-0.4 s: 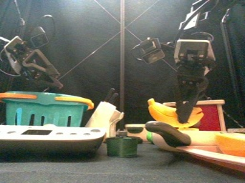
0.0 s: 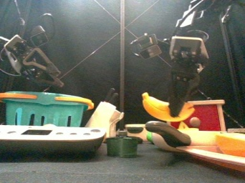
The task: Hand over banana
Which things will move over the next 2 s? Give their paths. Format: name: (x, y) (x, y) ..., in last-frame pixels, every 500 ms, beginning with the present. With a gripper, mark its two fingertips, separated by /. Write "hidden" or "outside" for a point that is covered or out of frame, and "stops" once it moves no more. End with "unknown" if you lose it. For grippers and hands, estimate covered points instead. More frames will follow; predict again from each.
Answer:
yellow toy banana: (167, 109) (129, 77) (118, 68) (114, 64) (114, 62)
robot's left gripper: (60, 79)/(54, 67) (84, 64)/(73, 52) (99, 56)/(90, 46) (109, 58)/(102, 47) (110, 60)/(105, 50)
robot's right gripper: (168, 103)/(171, 106) (129, 72)/(134, 81) (119, 65)/(124, 75) (115, 60)/(120, 71) (115, 58)/(120, 68)

